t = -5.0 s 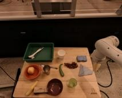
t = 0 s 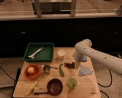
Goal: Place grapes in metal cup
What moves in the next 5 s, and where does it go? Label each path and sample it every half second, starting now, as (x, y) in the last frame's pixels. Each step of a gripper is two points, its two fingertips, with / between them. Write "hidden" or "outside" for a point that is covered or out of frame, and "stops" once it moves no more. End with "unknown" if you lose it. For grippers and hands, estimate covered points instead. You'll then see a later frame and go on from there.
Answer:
robot's right gripper: (76, 69)/(73, 58) (75, 70)/(73, 59) (74, 71)/(72, 60) (73, 72)/(72, 61) (73, 73)/(72, 62) (73, 74)/(72, 63) (73, 74)/(72, 63) stops

